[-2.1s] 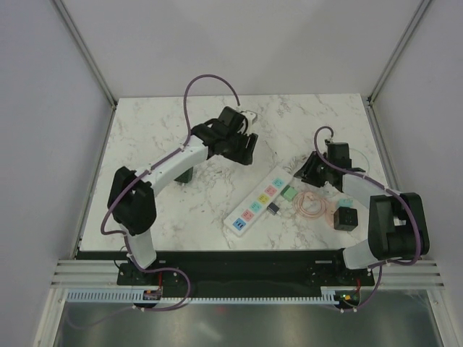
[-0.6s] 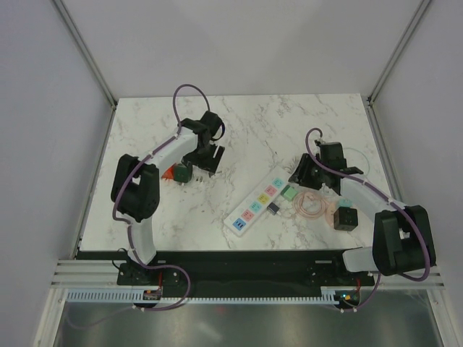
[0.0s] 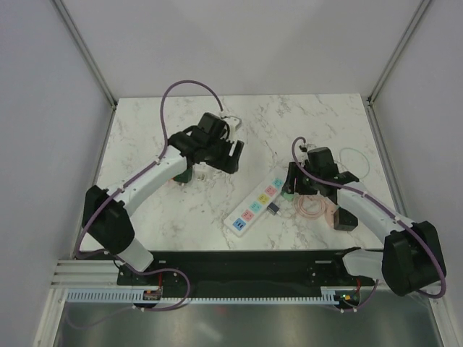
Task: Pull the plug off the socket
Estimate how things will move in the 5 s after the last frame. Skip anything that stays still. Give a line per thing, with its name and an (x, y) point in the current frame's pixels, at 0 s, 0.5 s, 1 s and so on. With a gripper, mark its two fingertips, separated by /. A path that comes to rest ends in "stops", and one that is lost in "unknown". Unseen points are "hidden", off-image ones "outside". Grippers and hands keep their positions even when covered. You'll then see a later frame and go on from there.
white power strip: (258, 201) (258, 201) (258, 201) (258, 201) (258, 201) (262, 198) (264, 194) (265, 192) (264, 191) (261, 187) (259, 185)
small dark grey plug: (273, 209) (273, 209) (273, 209) (273, 209) (273, 209) hidden hidden hidden (277, 198) hidden hidden
robot's left gripper: (220, 162)/(238, 170) (235, 197)/(254, 211) (239, 195)/(258, 207) (244, 200)/(262, 212) (245, 201)/(261, 212) (248, 197)/(264, 208) (249, 192)/(265, 204) (250, 191)/(265, 202) (250, 190)/(266, 202) (245, 186)/(261, 196) (244, 185)/(260, 195)
robot's right gripper: (283, 189)/(297, 189) (273, 208)/(288, 206) (275, 206)/(289, 205) (271, 206)/(284, 206) (270, 212)/(282, 210) (274, 209)/(282, 208) (276, 206)/(283, 205) (276, 206)/(282, 205) (279, 206)/(285, 205) (274, 205)/(288, 204) (268, 197)/(281, 194)

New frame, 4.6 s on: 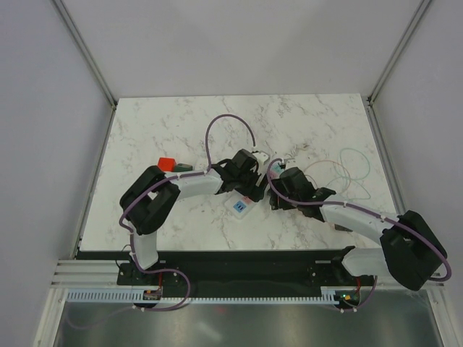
white power strip: (260, 186) (259, 185) (258, 185) (258, 187) (259, 188) (264, 190) (267, 191) (268, 190) (264, 187) (260, 181) (256, 170)
robot's left gripper: (245, 186)/(261, 196) (244, 184)/(260, 195) (244, 186)/(260, 196) (246, 189)/(261, 199) (247, 190)/(262, 200) (251, 190)/(267, 200) (253, 191)/(269, 200) (253, 190)/(269, 199) (250, 186)/(266, 195) (247, 181)/(262, 191) (239, 166)/(255, 174)
robot's right gripper: (271, 202)/(286, 199) (268, 196)/(280, 193) (271, 194)/(283, 192) (268, 198)/(279, 196) (269, 199)/(277, 197) (274, 202)/(282, 200) (277, 202)/(285, 200) (277, 202)/(286, 200) (273, 199)/(281, 198) (270, 196)/(278, 196) (275, 215)/(283, 214)

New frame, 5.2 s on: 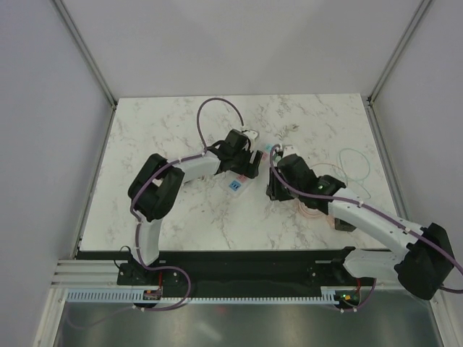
white power strip: (254, 166) (248, 172) (248, 176) (248, 181) stops
small dark grey plug: (270, 191) (294, 98) hidden hidden hidden hidden (309, 134) stops
light green plug: (279, 159) (274, 163) (275, 168) stops
robot's left gripper: (239, 167)/(256, 174) (231, 179)/(250, 184) (236, 178)/(254, 183) (234, 187)/(252, 192) (235, 185)/(254, 190) (236, 185)/(254, 190) (237, 185)/(255, 190) (233, 183)/(252, 189) (235, 174)/(256, 182) (242, 169)/(259, 178) (243, 170)/(259, 178)
robot's right gripper: (269, 192)/(277, 191) (291, 98)/(302, 98) (332, 42)/(345, 43) (345, 61)/(354, 63) (330, 104)/(338, 106) (318, 122)/(328, 125) (310, 131)/(324, 134) (318, 133)/(333, 137) (291, 176)/(306, 177) (292, 182)/(307, 184) (281, 187)/(301, 189)

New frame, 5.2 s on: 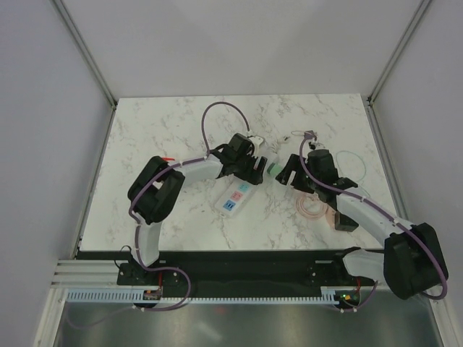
white power strip: (247, 184) (249, 189) (249, 189) (249, 189) (248, 189) (243, 184) (242, 185) (242, 189) stops
light green plug: (275, 171) (278, 174) (278, 174) (277, 174) (278, 176) (291, 170) (321, 146) (342, 130) (331, 132) (321, 133) (325, 134)
robot's left gripper: (245, 174)/(261, 182) (250, 179)/(265, 186) (250, 180)/(265, 186) (249, 179)/(264, 185) (245, 180)/(261, 184) (237, 175)/(254, 178) (238, 176)/(255, 180) (235, 178)/(254, 182) (227, 180)/(249, 186) (237, 160)/(259, 168) (243, 178)/(262, 188)
robot's right gripper: (278, 177)/(295, 183) (275, 172)/(286, 180) (275, 172)/(282, 177) (276, 170)/(280, 174) (277, 174)/(280, 178) (292, 169)/(296, 172) (322, 144)/(328, 148) (343, 127)/(347, 132) (330, 130)/(334, 134) (318, 129)/(324, 135) (322, 120)/(336, 130)

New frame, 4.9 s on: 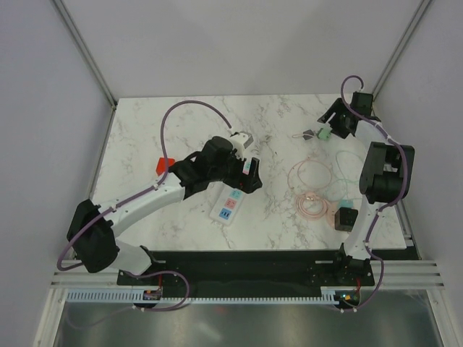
black cube socket: (346, 219) (346, 219) (346, 219) (346, 219) (346, 219) (337, 218) (307, 211) (296, 207) (297, 206) hidden hidden
teal plug: (346, 204) (346, 204) (346, 204) hidden (346, 204) hidden hidden (308, 196) (308, 196) hidden hidden
coiled pink cable: (312, 205) (312, 205) (312, 205) (312, 205) (312, 205) (306, 200) (291, 186) (286, 181) stops
robot's left gripper: (241, 174)/(261, 184) (240, 190)/(257, 197) (237, 205)/(252, 206) (244, 209)/(255, 210) (245, 210)/(256, 211) (247, 212)/(257, 213) (247, 212)/(257, 213) (251, 211)/(264, 217) (275, 201)/(293, 217) (284, 197)/(300, 217) (283, 202)/(294, 218)
robot's right gripper: (321, 120)/(333, 130) (330, 128)/(347, 139) (315, 181)/(335, 189) (317, 194)/(339, 202) (349, 194)/(369, 212) (334, 198)/(354, 215) (292, 202)/(313, 214) (304, 185)/(326, 198) (314, 192)/(336, 205) (329, 196)/(352, 210) (320, 205)/(341, 219)

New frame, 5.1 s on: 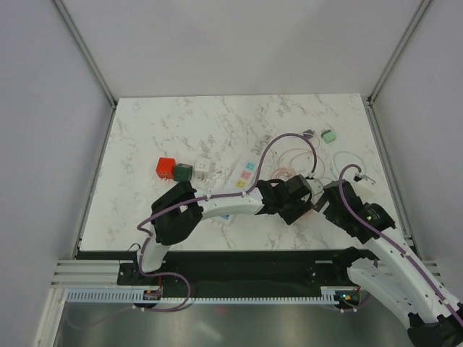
black cube socket: hidden hidden hidden (298, 200) (292, 196) (286, 195) (286, 197) (287, 199) (287, 199) (287, 200) (288, 204)
teal plug: hidden hidden (311, 192) hidden (300, 184) (295, 184) (295, 186) (294, 187) (294, 188) (295, 188) (296, 192)
coiled pink cable: (286, 180) (284, 176) (284, 176) (284, 175) hidden hidden hidden hidden hidden hidden (279, 172)
robot's left gripper: (285, 203)/(294, 216) (282, 194)/(298, 213) (291, 189)/(307, 208) (290, 192)/(302, 205) (286, 189)/(298, 199) (278, 190)/(290, 197) (279, 194)/(291, 200) (277, 197)/(289, 202) (277, 198)/(289, 202) (278, 198)/(289, 203) (278, 200)/(290, 206)
robot's right gripper: (320, 205)/(341, 219) (324, 201)/(347, 215) (329, 206)/(351, 221) (319, 210)/(339, 225) (311, 203)/(324, 216) (300, 200)/(311, 211) (300, 194)/(307, 204) (301, 193)/(307, 201) (301, 193)/(305, 199) (300, 194)/(304, 199) (302, 199)/(305, 203)

